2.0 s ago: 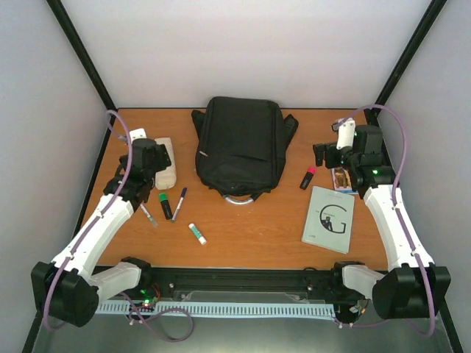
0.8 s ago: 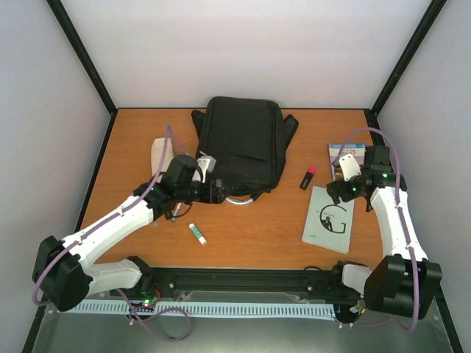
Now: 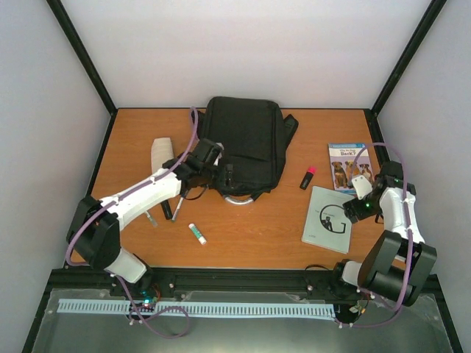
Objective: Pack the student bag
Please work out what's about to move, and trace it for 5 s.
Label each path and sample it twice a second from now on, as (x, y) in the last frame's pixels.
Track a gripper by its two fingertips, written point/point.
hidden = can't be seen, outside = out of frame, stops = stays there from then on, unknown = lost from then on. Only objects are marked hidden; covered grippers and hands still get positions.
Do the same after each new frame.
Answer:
pale green book with letter G: (328, 219) (328, 219) (323, 220) (307, 221) (301, 222) (301, 222) (301, 222) (301, 222) (303, 220) (304, 216) (294, 205)
robot's left gripper: (215, 177)/(236, 177) (267, 211)/(284, 215) (266, 217)/(284, 221) (253, 224)/(271, 227) (252, 221)/(271, 219) (258, 224)/(274, 219) (277, 224)/(293, 217) (282, 223)/(295, 217) (286, 218)/(293, 214) (292, 213)/(295, 211) (286, 209)/(290, 208)
robot's right gripper: (346, 215)/(368, 206) (343, 224)/(363, 215) (335, 220)/(349, 212) (311, 219)/(321, 207) (322, 204)/(335, 193) (322, 218)/(329, 213) (322, 221)/(326, 217) (322, 221)/(326, 217) (322, 221)/(327, 217) (323, 220)/(327, 216) (323, 205)/(335, 198)

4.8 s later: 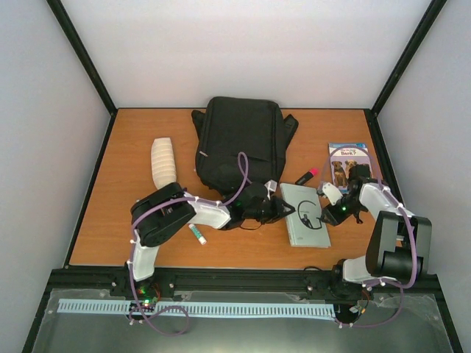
pale green book with letter G: (305, 215) (278, 191) (265, 170) (273, 163) (275, 162) (287, 170) (297, 173) (302, 174) (303, 174) (305, 173) (312, 172)
black backpack: (242, 147) (242, 147) (242, 147) (242, 147) (242, 147) (242, 147) (242, 147) (241, 148) (238, 159) (239, 173) (240, 175)
robot's left gripper: (291, 213)/(295, 211) (263, 187)/(266, 187) (247, 166)/(249, 166) (254, 160)/(255, 160) (256, 154)/(257, 154) (227, 155)/(243, 151) (186, 146)/(202, 138) (195, 142)/(206, 137) (199, 160)/(199, 160) (195, 183)/(204, 178) (216, 179)/(233, 183)
robot's right gripper: (322, 220)/(329, 214) (317, 180)/(335, 168) (301, 168)/(305, 160) (293, 173)/(291, 168) (292, 172)/(292, 172) (304, 172)/(304, 172) (310, 182)/(312, 181) (313, 183)/(316, 182) (314, 182)/(317, 181) (314, 182)/(317, 181) (318, 182)/(321, 181)

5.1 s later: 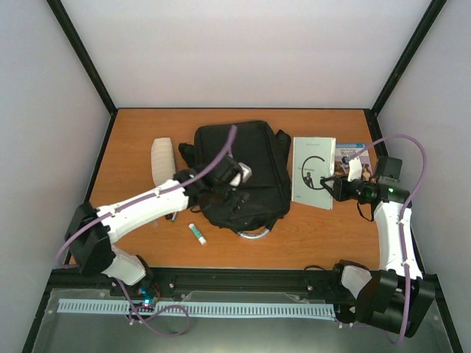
pale green book with letter G: (313, 171) (320, 171) (320, 171) (320, 171) (317, 160) (310, 158) (285, 199) (278, 220) (270, 219) (260, 205) (250, 198)
black backpack: (241, 175) (241, 175) (241, 175) (240, 174) (239, 170) (237, 166) (236, 164) (237, 163) (242, 165) (240, 164) (233, 161)
robot's left gripper: (228, 189)/(246, 201) (238, 206)/(248, 226) (242, 205)/(250, 223) (249, 206)/(254, 217) (255, 195)/(255, 195) (251, 170)/(251, 170) (246, 165)/(247, 165) (248, 163)/(248, 163) stops
robot's right gripper: (322, 181)/(325, 180) (328, 180)/(331, 180) (329, 180)/(332, 180) (328, 180)/(331, 180) (328, 178)/(331, 178) (323, 163)/(325, 165) (297, 203)/(299, 205) (290, 222)/(292, 224) (283, 223)/(285, 225) (272, 203)/(274, 205) (260, 195)/(262, 197)

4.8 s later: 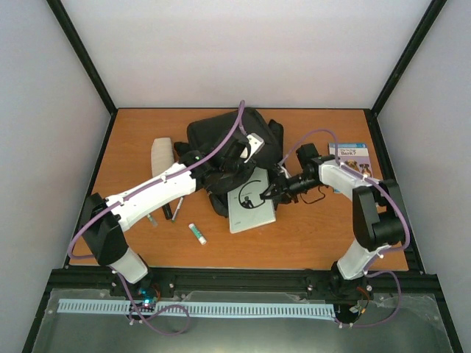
robot's left gripper: (252, 162)/(252, 163) (250, 163)/(250, 164) (248, 166)/(248, 166) (246, 169)/(246, 169) (247, 173)/(247, 174) stops
robot's right gripper: (261, 198)/(263, 200) (261, 193)/(270, 196) (276, 196)/(283, 189) (271, 232)/(270, 215) (261, 236)/(256, 221) (256, 219)/(253, 211) (258, 209)/(256, 205) (272, 213)/(270, 197) (278, 181)/(285, 174) (274, 212)/(285, 214) (269, 223)/(278, 228)

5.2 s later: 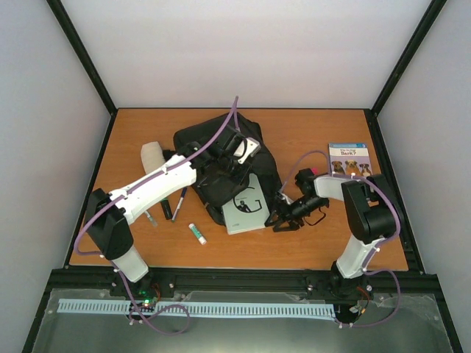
pale green book with letter G: (244, 203) (239, 198) (236, 190) (234, 182) (234, 178) (232, 178) (230, 178) (230, 178) (229, 174) (228, 171) (228, 169)
robot's left gripper: (248, 172)/(248, 172) (247, 171)/(247, 171) (248, 172)/(248, 172) (249, 173)/(249, 173) (249, 172)/(249, 172) (241, 162)/(241, 162) (236, 158)/(237, 159) stops
robot's right gripper: (265, 225)/(273, 230) (259, 219)/(264, 224) (256, 209)/(261, 214) (255, 202)/(259, 205) (261, 189)/(262, 189) (263, 188)/(268, 185) (255, 209)/(257, 199) (252, 209)/(250, 196) (245, 198)/(242, 189) (241, 178)/(240, 173) (248, 193)/(246, 181)

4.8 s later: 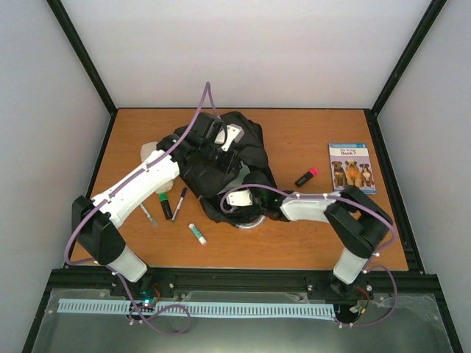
picture book with dogs: (352, 168) (352, 168) (352, 168) (352, 168) (352, 168) (351, 178) (350, 196) (350, 203) (350, 206) (338, 213) (328, 217)
robot's left gripper: (238, 161)/(238, 161) (241, 162)/(241, 162) (241, 186)/(249, 187) (243, 187)/(266, 197) (240, 193)/(262, 200) (248, 201)/(269, 209) (255, 205)/(275, 211) (260, 207)/(282, 213) (280, 217)/(300, 222) (279, 220)/(299, 224) (289, 225)/(308, 224)
robot's right gripper: (247, 191)/(245, 181) (265, 196)/(268, 183) (314, 188)/(325, 179) (340, 176)/(352, 172) (352, 154)/(367, 150) (350, 164)/(364, 159) (349, 186)/(361, 180) (358, 198)/(372, 194) (362, 211)/(372, 209) (354, 215)/(361, 212) (338, 218)/(344, 216)

